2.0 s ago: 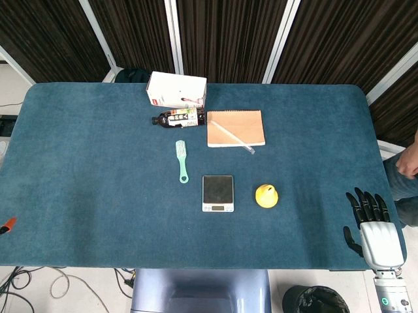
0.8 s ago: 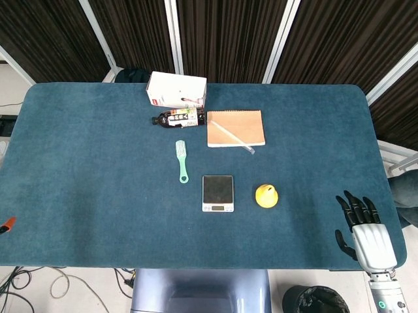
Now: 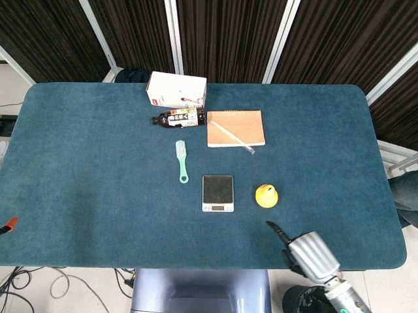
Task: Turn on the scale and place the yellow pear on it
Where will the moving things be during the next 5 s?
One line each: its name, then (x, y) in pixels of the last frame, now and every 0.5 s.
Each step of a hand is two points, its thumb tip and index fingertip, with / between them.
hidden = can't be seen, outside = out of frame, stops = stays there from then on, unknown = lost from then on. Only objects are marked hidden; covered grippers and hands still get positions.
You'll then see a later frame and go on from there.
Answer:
right robot hand: (284, 251)/(267, 222) (248, 245)/(228, 221) (236, 239)/(219, 216) (231, 235)/(213, 208) (222, 230)/(205, 205) stops

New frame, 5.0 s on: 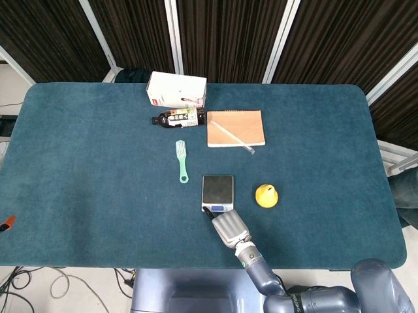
yellow pear: (266, 196) (266, 196) (266, 196) (266, 196) (266, 196) (266, 196) (266, 197) (264, 195) (243, 185) (221, 184) (216, 187)
right robot hand: (220, 231)/(204, 207) (220, 231)/(203, 207) (215, 218)/(202, 190) (226, 198)/(222, 161) (244, 191)/(247, 155) (257, 199)/(263, 164) (258, 204)/(264, 176) (256, 202)/(260, 181) (235, 193)/(238, 171) (213, 192)/(215, 170) (208, 195)/(210, 172)

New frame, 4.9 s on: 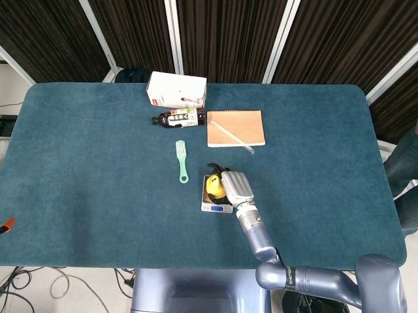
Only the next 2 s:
right robot hand: (209, 194)/(211, 172) (206, 197)/(208, 173) (207, 201)/(206, 162) (212, 199)/(215, 154) (242, 198)/(245, 148)

